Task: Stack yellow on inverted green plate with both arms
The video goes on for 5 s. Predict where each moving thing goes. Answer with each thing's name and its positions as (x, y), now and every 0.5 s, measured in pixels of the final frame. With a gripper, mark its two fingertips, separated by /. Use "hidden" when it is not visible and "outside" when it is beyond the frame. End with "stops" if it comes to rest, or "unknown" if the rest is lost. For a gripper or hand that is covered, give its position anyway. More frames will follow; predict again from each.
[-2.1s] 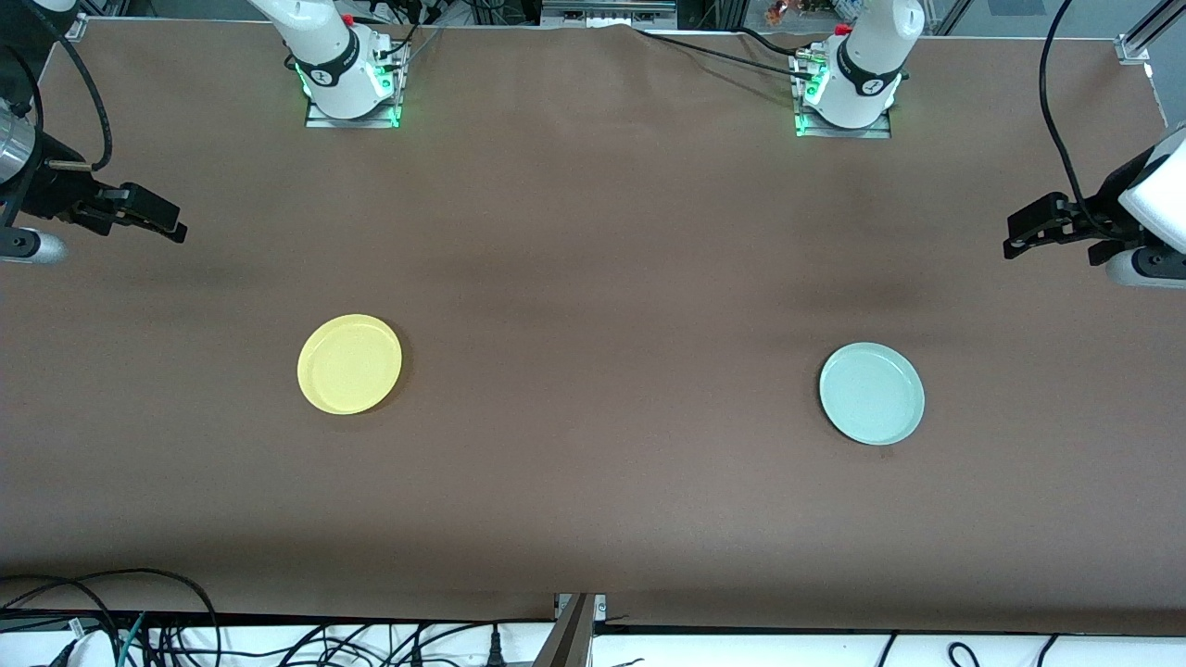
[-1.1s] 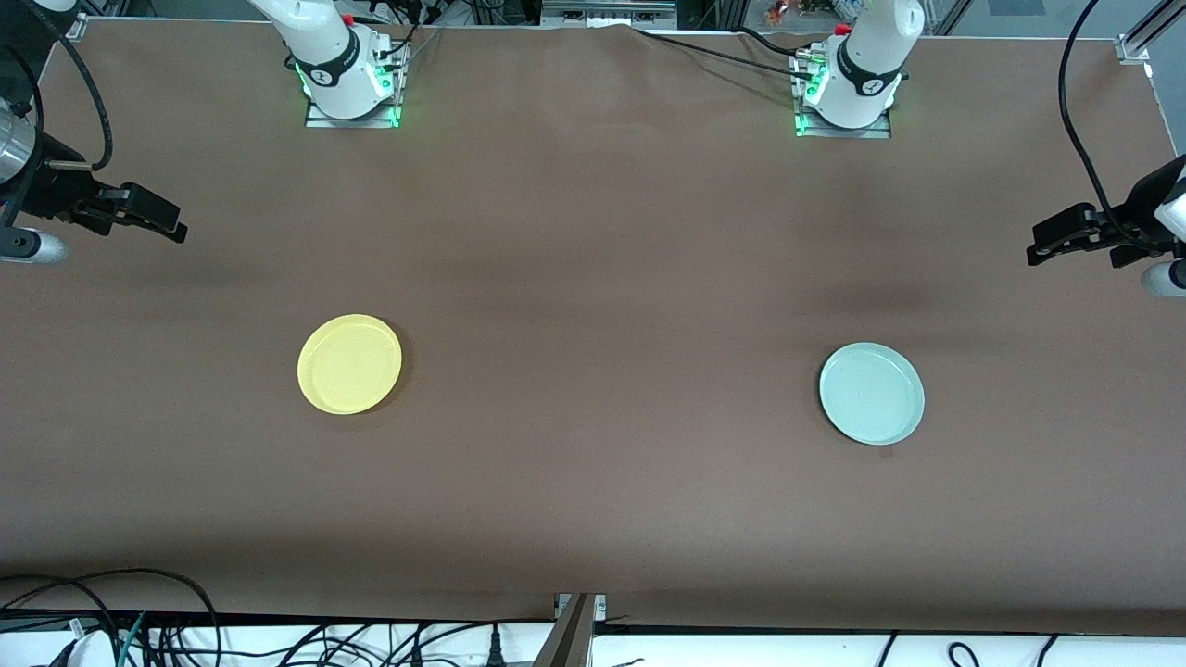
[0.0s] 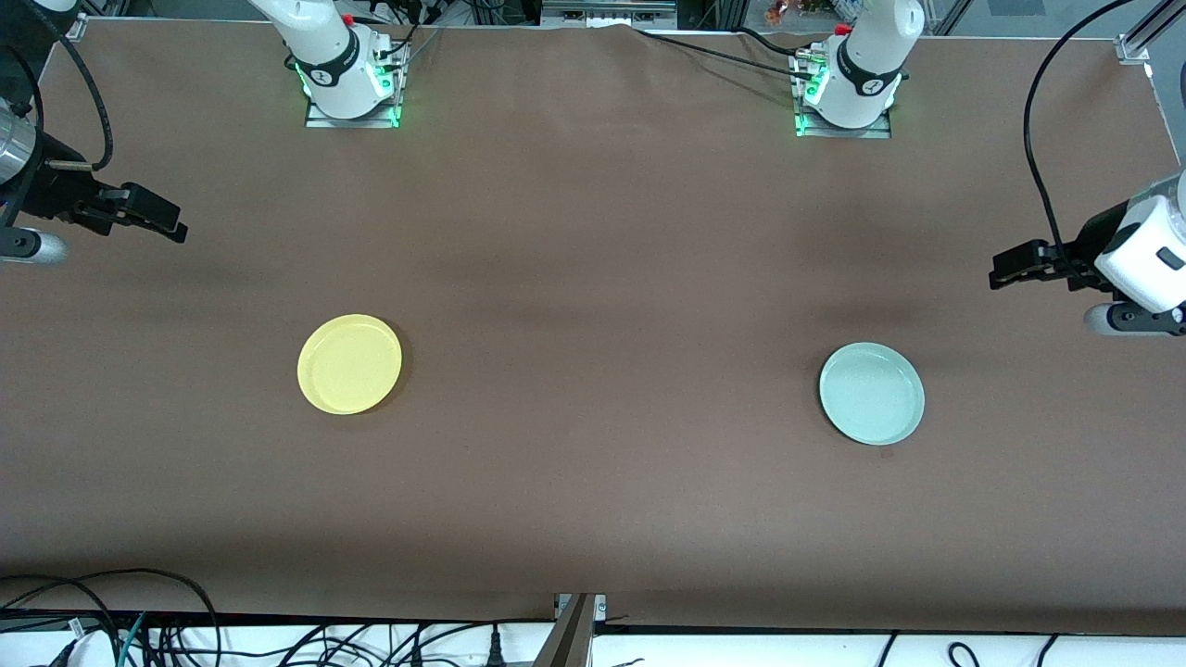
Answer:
robot's left gripper: (994, 281)/(1066, 282) (991, 293)/(1062, 289) (993, 292)/(1063, 286) (980, 307)/(1047, 300) (936, 360)/(994, 354) (902, 380)/(951, 373) (900, 379)/(948, 373) (907, 382)/(953, 377) (908, 380)/(935, 378) stops

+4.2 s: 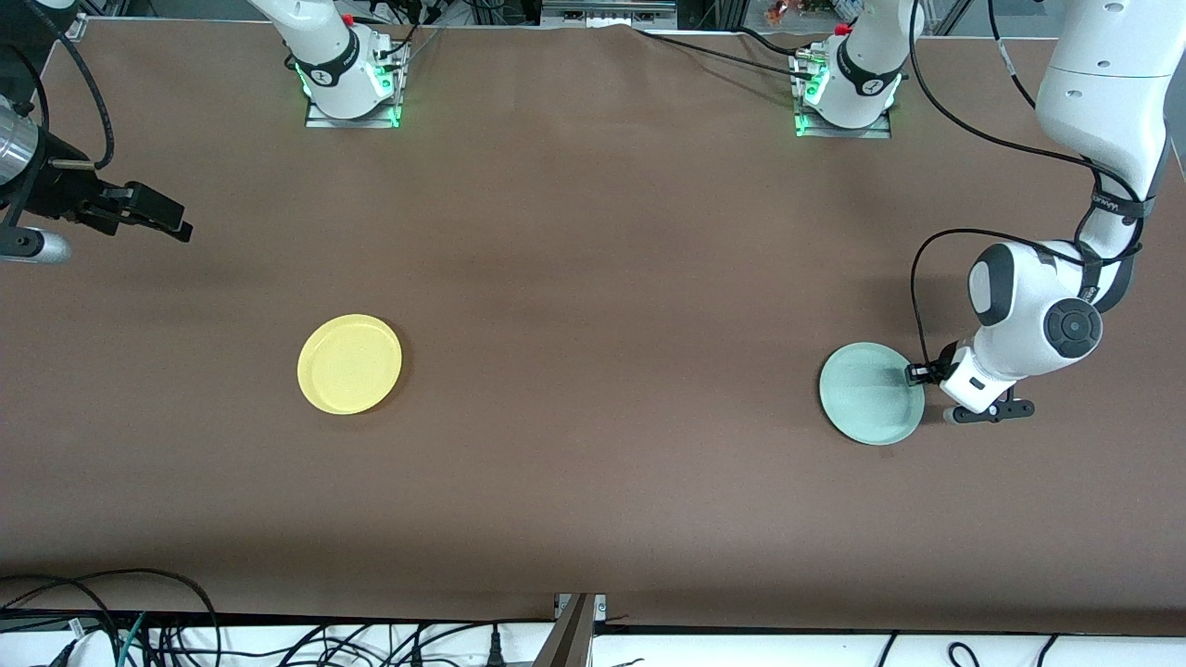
pale green plate: (871, 393) (872, 392) (873, 391) (868, 392) (862, 394) (819, 386) (744, 366) (677, 364) (619, 379) (600, 363) (583, 346)
robot's left gripper: (909, 381)/(932, 378) (910, 381)/(930, 379) (913, 380)/(923, 379) (918, 386)/(920, 386) (942, 404)/(944, 405) (882, 400)/(884, 401) (765, 346)/(767, 346) (694, 356)/(696, 356) (640, 359)/(641, 359) (610, 339)/(611, 339) (586, 317)/(593, 312)

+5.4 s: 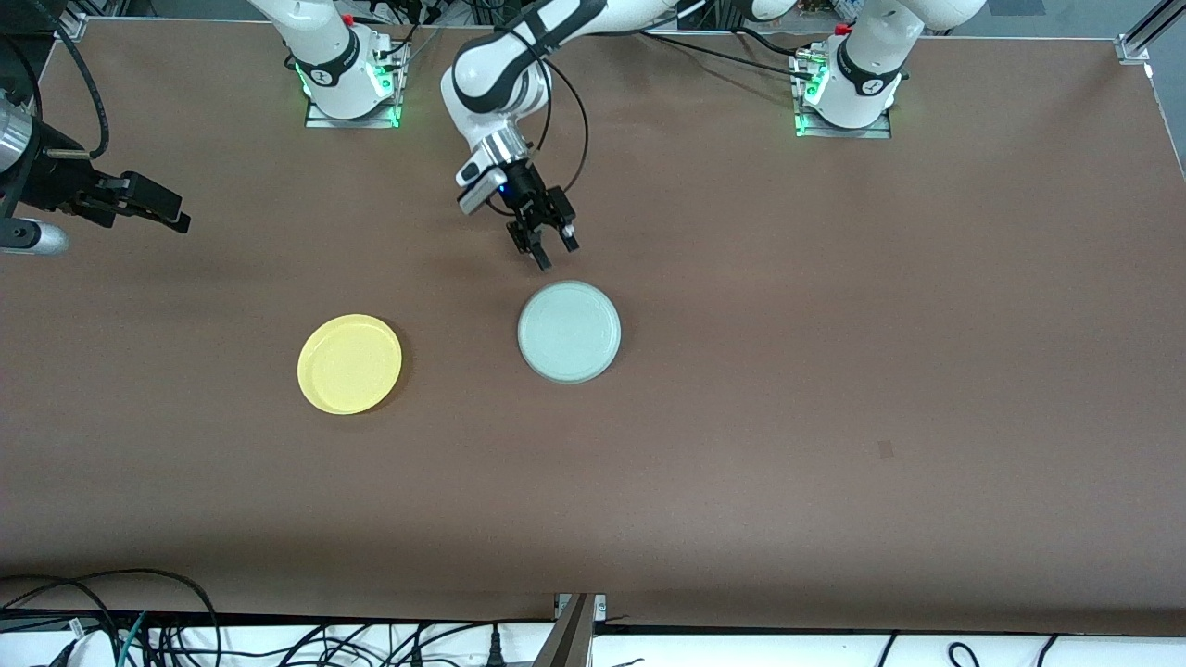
yellow plate: (350, 363) (350, 363) (350, 363) (350, 363) (350, 363) (347, 363) (343, 368) (382, 380) (480, 376) (567, 341) (564, 341)
robot's left gripper: (548, 267)/(575, 250) (523, 260)/(562, 247) (551, 331)/(600, 313) (631, 377)/(681, 346) (743, 357)/(804, 334) (910, 323)/(985, 325) (989, 252)/(1064, 258) (1007, 250)/(1081, 256) (1043, 252)/(1122, 255) (1061, 274)/(1142, 276) (1051, 278)/(1132, 281)
robot's right gripper: (115, 221)/(184, 226) (115, 220)/(184, 225) (111, 224)/(177, 231) (163, 287)/(219, 296) (233, 345)/(279, 355) (277, 358)/(307, 364) (295, 364)/(299, 365) (314, 369)/(315, 369) (443, 353)/(444, 354) (522, 329)/(523, 329) (514, 327)/(515, 328)

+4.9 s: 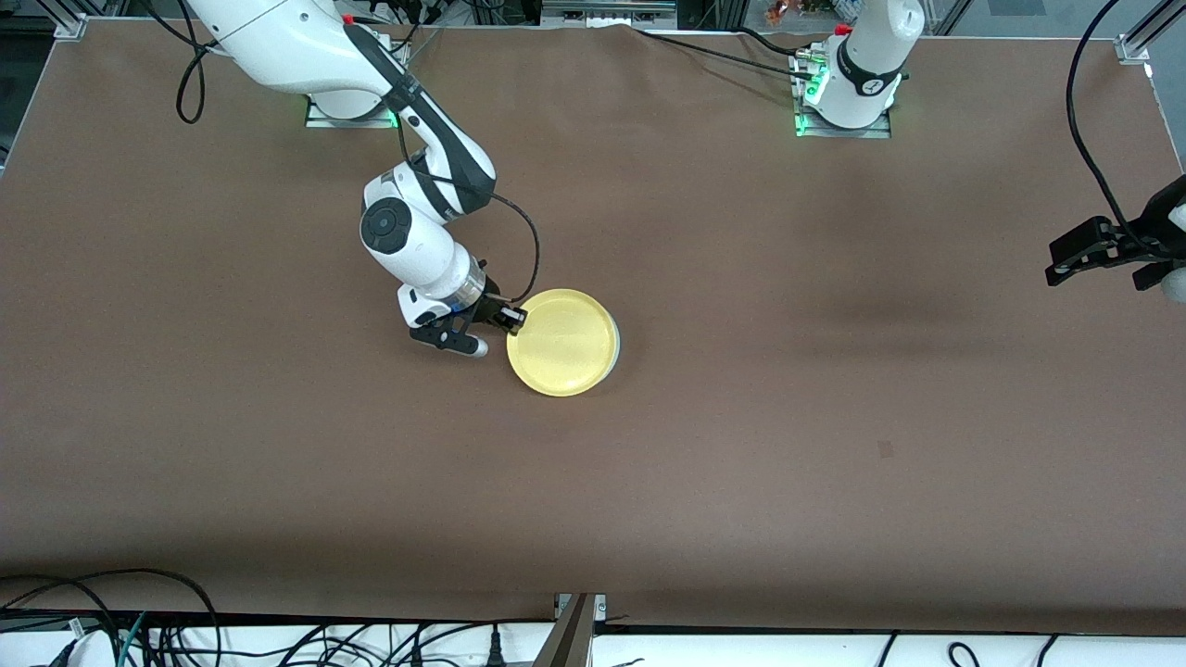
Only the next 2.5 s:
robot's right gripper: (513, 330)/(514, 330) (516, 318)/(527, 321) (448, 317)/(490, 334) (301, 318)/(360, 335) (141, 281)/(211, 290) (47, 225)/(120, 227)

